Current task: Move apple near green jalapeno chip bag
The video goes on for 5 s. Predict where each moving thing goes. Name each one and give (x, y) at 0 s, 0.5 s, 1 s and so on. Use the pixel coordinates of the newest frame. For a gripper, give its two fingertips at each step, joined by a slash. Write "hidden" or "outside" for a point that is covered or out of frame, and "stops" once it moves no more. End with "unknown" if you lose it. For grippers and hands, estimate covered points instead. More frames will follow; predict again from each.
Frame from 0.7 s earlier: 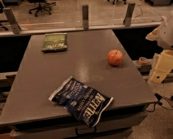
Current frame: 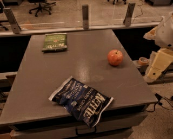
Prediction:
red apple: (115, 58) (115, 58) (115, 58) (115, 57) (115, 57) (115, 53) (115, 51) (112, 52) (100, 45) (89, 38) (86, 37)
robot gripper: (147, 80)/(144, 37) (135, 75)/(135, 38) (124, 70)/(125, 40) (118, 69)/(122, 44) (114, 66)/(118, 49) (114, 60)/(119, 48) (114, 59)/(118, 46) (111, 59)/(115, 46) (99, 53)/(103, 40) (88, 45)/(93, 33) (84, 44)/(89, 32)

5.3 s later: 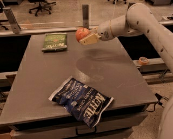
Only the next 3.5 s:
red apple: (83, 35) (78, 36) (74, 38) (72, 39) (72, 41) (72, 42) stops
robot gripper: (81, 42)/(86, 31) (75, 42)/(80, 33) (72, 43)/(77, 34) (70, 45)/(75, 36) (68, 47)/(75, 36) (69, 48)/(78, 35) (75, 47)/(84, 33) (93, 41)/(107, 22)

